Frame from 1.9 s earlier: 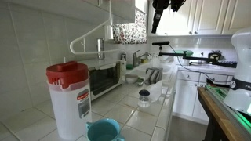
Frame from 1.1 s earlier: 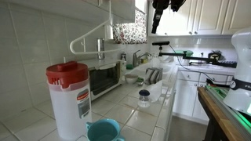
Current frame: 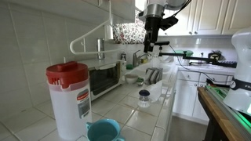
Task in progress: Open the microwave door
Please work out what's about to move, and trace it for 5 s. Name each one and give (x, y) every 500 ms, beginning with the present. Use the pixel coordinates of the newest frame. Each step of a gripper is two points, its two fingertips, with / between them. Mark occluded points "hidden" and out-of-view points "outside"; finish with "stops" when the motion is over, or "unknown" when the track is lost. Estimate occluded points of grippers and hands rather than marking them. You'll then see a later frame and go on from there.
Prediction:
white plastic clothes hanger: (100, 36) (100, 36) (100, 36) (100, 36) (100, 36) (100, 36) (100, 36) (100, 36) (98, 36) (95, 35) (94, 35)
gripper: (145, 52)/(150, 52) (142, 56)/(150, 57) (142, 57)/(150, 58) (135, 61)/(144, 65) (126, 62)/(135, 67) (126, 62)/(134, 67) (124, 65)/(133, 72) (123, 67)/(133, 74) (120, 65)/(131, 73) (116, 54)/(126, 63) (115, 53)/(126, 62)

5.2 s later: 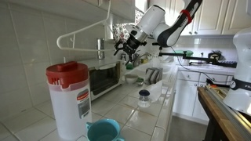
white plastic clothes hanger: (94, 34) (91, 34) (89, 33) (89, 33) (93, 34) (96, 35) stops
gripper: (115, 55)/(125, 64) (112, 59)/(123, 68) (111, 60)/(122, 69) (111, 60)/(122, 69) (112, 61)/(123, 69) (113, 62)/(123, 70) stops

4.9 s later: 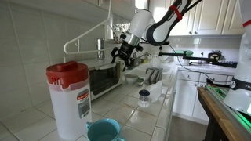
glass microwave door with white handle: (106, 80) (106, 80) (107, 81) (107, 81) (108, 81) (109, 81) (110, 81) (110, 81) (109, 81) (111, 82) (113, 83)
white plastic clothes hanger: (97, 36) (97, 36) (101, 37) (102, 37) (101, 37) (100, 36) (102, 36) (102, 36) (102, 37) (104, 37) (101, 37)
gripper: (113, 64)/(123, 71) (112, 65)/(122, 72) (114, 69)/(118, 71) (115, 71)/(117, 72) (115, 71)/(117, 72) (117, 71)/(119, 73) (118, 71)/(120, 72) (116, 67)/(122, 71) (116, 66)/(123, 71) (119, 70)/(126, 75) (122, 72)/(129, 77)

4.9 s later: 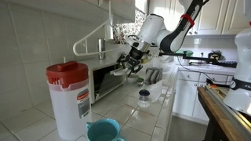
glass microwave door with white handle: (112, 83) (114, 84) (115, 85) (116, 87) (117, 88) (118, 89) (118, 89) (118, 91) (119, 92) (119, 93) (119, 94)
gripper: (121, 72)/(128, 76) (124, 74)/(132, 79) (127, 77)/(135, 82) (129, 80)/(137, 84) (130, 81)/(138, 84) (131, 82)/(140, 86) (133, 84)/(141, 87) (134, 85)/(141, 88) (136, 87)/(143, 89) (137, 87)/(143, 89) (139, 88)/(145, 90)

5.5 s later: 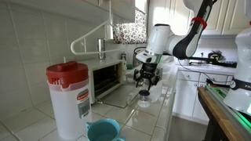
gripper: (137, 87)/(147, 90) (136, 84)/(150, 87) (139, 70)/(154, 72) (143, 62)/(158, 63) (142, 60)/(156, 63) (148, 63)/(159, 67) (147, 62)/(156, 66) (147, 62)/(154, 66) (146, 63)/(149, 68) (144, 64)/(145, 69) (145, 65)/(144, 70)

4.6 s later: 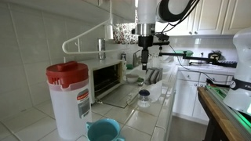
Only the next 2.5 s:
gripper: (144, 64)/(144, 70) (145, 65)/(144, 70) (147, 65)/(142, 70) (144, 66)/(139, 70) stops

